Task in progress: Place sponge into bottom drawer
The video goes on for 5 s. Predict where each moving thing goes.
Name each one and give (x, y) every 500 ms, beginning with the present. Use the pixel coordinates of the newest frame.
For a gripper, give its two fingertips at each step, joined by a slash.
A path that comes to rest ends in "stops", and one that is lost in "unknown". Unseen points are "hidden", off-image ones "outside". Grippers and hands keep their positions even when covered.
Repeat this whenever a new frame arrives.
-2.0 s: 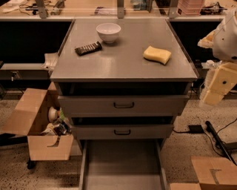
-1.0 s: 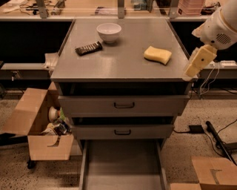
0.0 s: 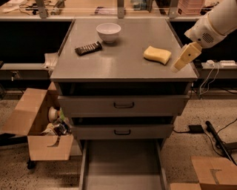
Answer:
yellow sponge: (157, 55) (157, 55) (157, 55) (157, 55) (157, 55) (157, 55) (156, 55) (154, 52) (156, 39) (151, 42) (136, 58)
robot gripper: (173, 70)/(174, 63) (167, 66)/(167, 58) (160, 63)/(160, 55) (158, 63)/(158, 55) (156, 64)/(157, 56) (155, 62)/(156, 54) (154, 61)/(155, 55) (154, 58)/(155, 51) (157, 48)/(157, 37) (152, 52)/(152, 39) (140, 68)/(139, 51)

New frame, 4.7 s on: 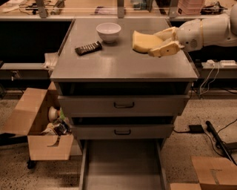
yellow sponge: (149, 43) (136, 59) (136, 61) (142, 86) (142, 114) (140, 133) (137, 143) (129, 165) (124, 174) (121, 177) (120, 175)
robot gripper: (150, 53)/(150, 40) (140, 69)/(139, 52) (140, 72)/(139, 54) (145, 96)/(144, 80) (145, 123)/(143, 107) (144, 141)/(141, 126) (140, 151)/(138, 137) (132, 173)/(130, 160) (126, 181)/(125, 171) (123, 184)/(122, 174) (121, 180)/(121, 172)

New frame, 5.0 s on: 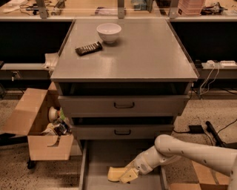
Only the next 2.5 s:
yellow sponge: (120, 175) (117, 172) (115, 171) (113, 172) (113, 172) (115, 175)
robot gripper: (121, 180)/(121, 172) (118, 177)/(118, 170) (116, 176)/(116, 169) (113, 176)/(114, 170) stops

